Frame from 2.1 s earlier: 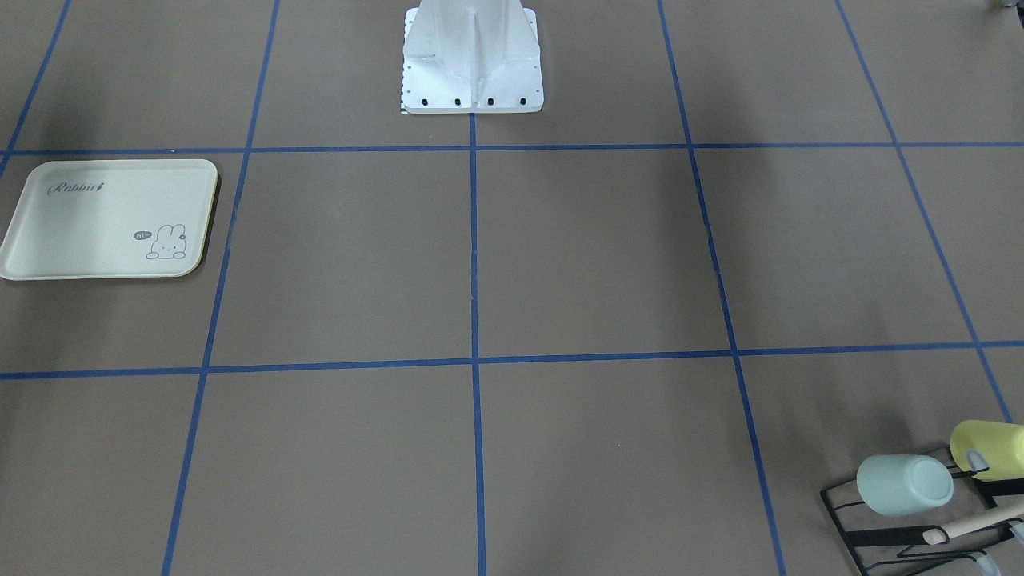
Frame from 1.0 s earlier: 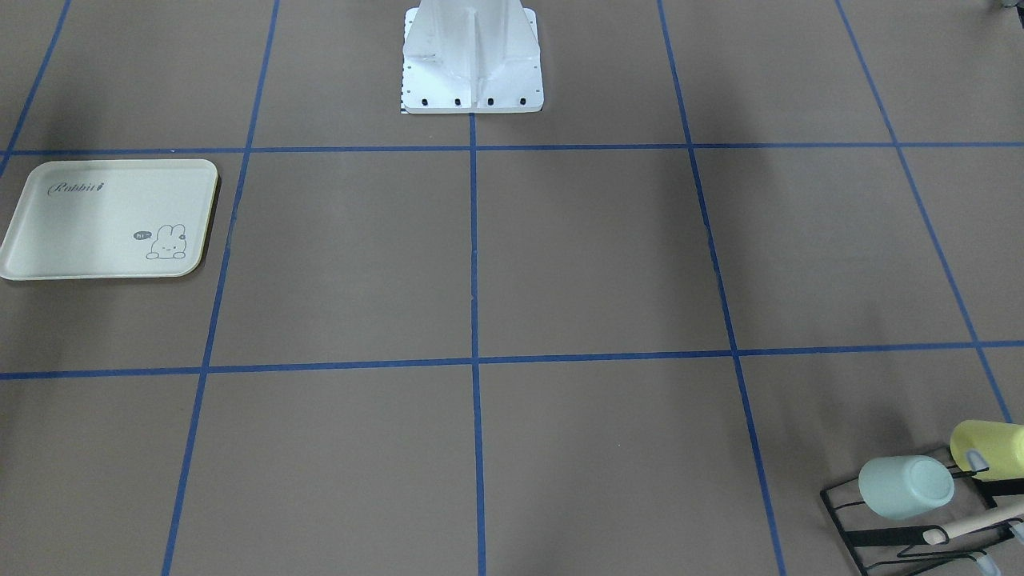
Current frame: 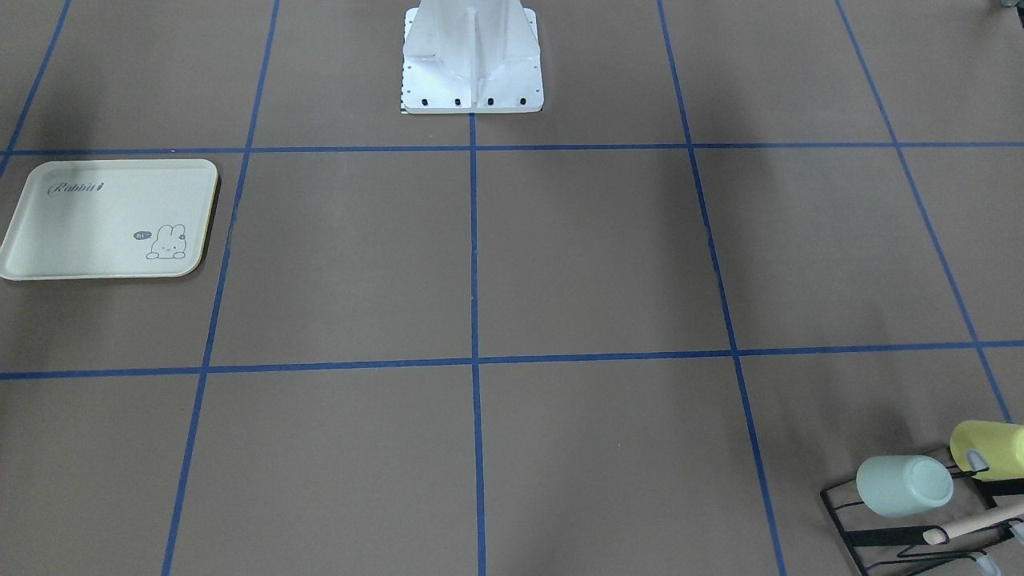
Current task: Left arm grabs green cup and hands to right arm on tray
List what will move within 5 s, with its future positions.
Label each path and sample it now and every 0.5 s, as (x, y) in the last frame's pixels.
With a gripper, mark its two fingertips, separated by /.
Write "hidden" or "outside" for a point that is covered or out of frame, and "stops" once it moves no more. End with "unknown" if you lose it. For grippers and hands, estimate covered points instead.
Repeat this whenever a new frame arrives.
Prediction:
robot's left gripper: outside outside/(1018, 192) outside/(967, 263) (961, 343)/(897, 347) (941, 398)/(874, 408) (935, 420)/(871, 432) (934, 440)/(870, 452) (939, 459)/(875, 472) (953, 476)/(889, 489) stops

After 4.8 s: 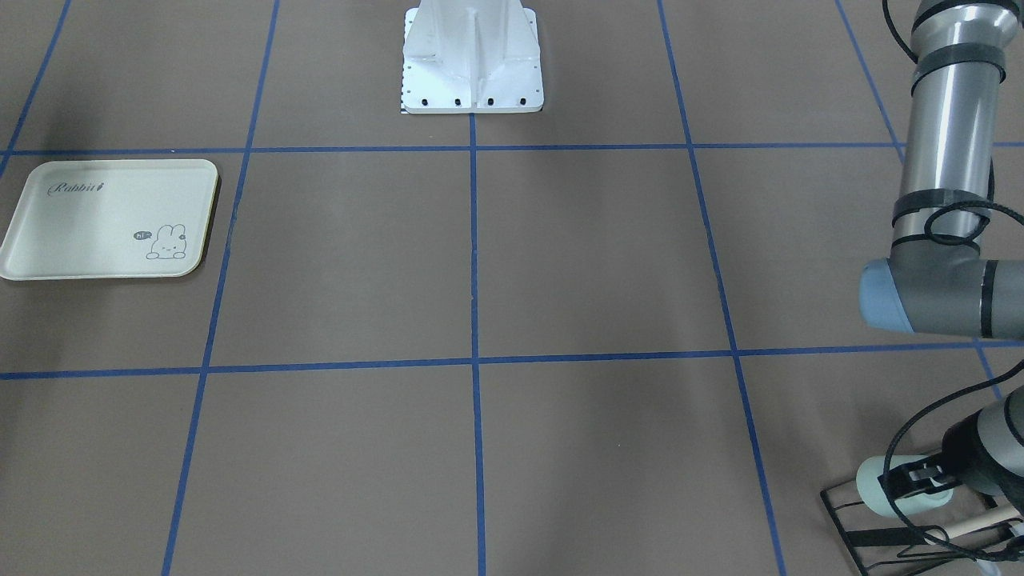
pale green cup: (906, 485) (906, 485) (919, 480) (925, 457) (906, 387) (806, 310) (654, 228) (564, 173) (500, 129) (436, 85) (435, 46)
robot's left gripper: (950, 480)/(889, 493) (945, 477)/(886, 491) (938, 478)/(892, 491) (980, 457)/(933, 473) (984, 389)/(935, 409) (826, 273)/(790, 291) (666, 197)/(630, 210) (569, 193)/(537, 204) (508, 154)/(486, 153) (461, 85)/(445, 79) (459, 32)/(445, 25)
robot's right gripper: outside outside outside outside outside outside (39, 256)/outside (108, 243)/(60, 258) (180, 199)/(146, 220) (257, 121)/(231, 163) (347, 49)/(330, 113)

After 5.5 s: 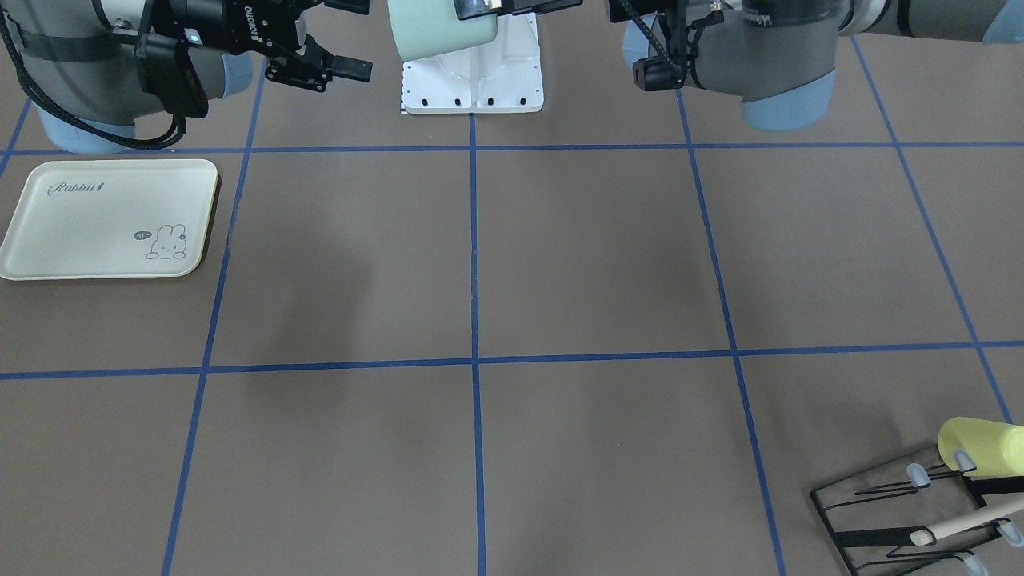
pale green cup: (443, 18) (428, 12) (412, 6) (397, 0) (393, 2) (390, 3) (382, 1) (373, 19) (361, 63) (312, 122) (225, 196)
robot's left gripper: (464, 9)/(453, 5) outside outside outside outside outside outside outside (465, 24)/(451, 14) (552, 99)/(527, 85) (659, 169)/(636, 162)
robot's right gripper: (372, 7)/(373, 71) outside/(385, 60) outside/(394, 47) outside/(401, 25) outside/(397, 17) outside/(395, 13) outside/(392, 3) (385, 6)/(386, 9) (371, 52)/(372, 55) (342, 153)/(342, 155) (268, 230)/(267, 231)

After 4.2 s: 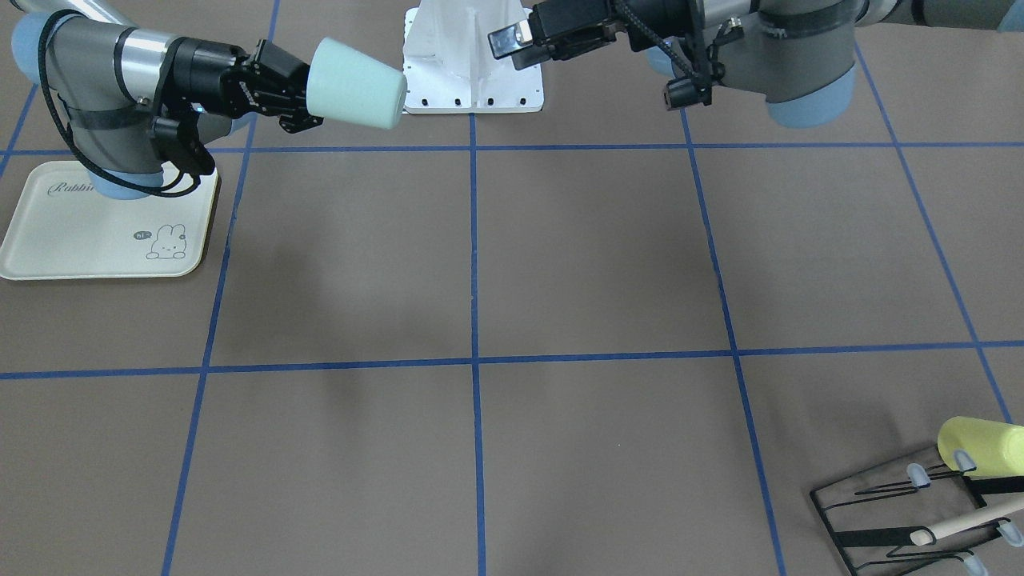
pale green cup: (355, 85) (268, 159) (181, 232) (129, 244) (84, 241) (57, 231) (66, 210) (78, 198) (90, 201) stops
robot's left gripper: (508, 61)/(489, 47) (605, 136)/(580, 126) (703, 193)/(681, 190) (754, 220)/(731, 222) (779, 234)/(756, 240) (787, 236)/(764, 244) (783, 234)/(760, 242) (781, 231)/(758, 238) (782, 229)/(759, 235) (782, 229)/(759, 235) (803, 236)/(778, 239)
robot's right gripper: (361, 103)/(362, 105) (321, 194)/(321, 196) (189, 249)/(188, 250) (82, 269)/(81, 269) (35, 276)/(33, 276) (27, 225)/(24, 225) (38, 205)/(36, 205) (61, 202)/(58, 202) (72, 205)/(70, 205) (82, 204)/(60, 206) (62, 192)/(6, 198)

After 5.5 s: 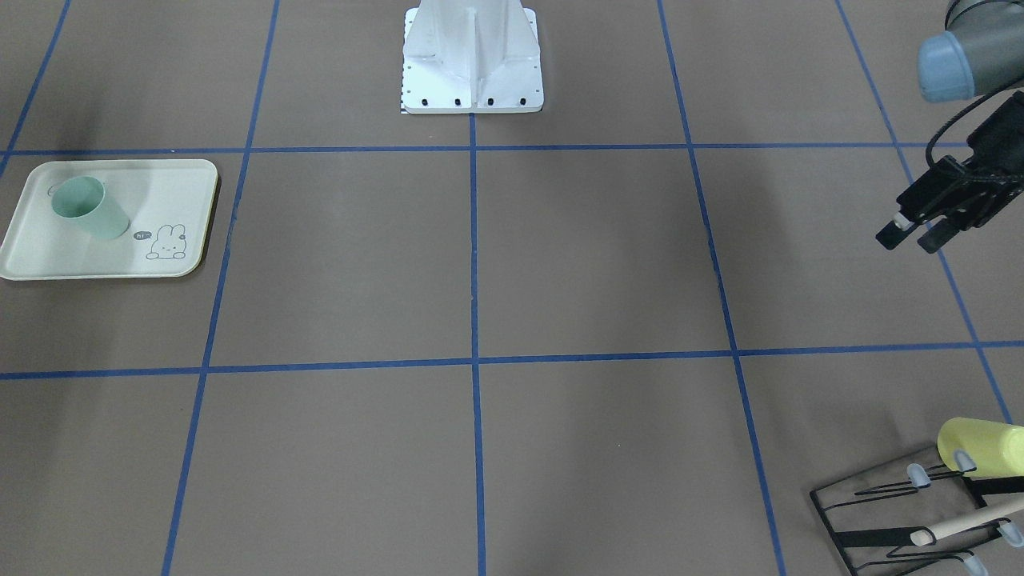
robot's left gripper: (918, 250)/(879, 246) outside/(999, 235) outside outside outside outside outside outside stops

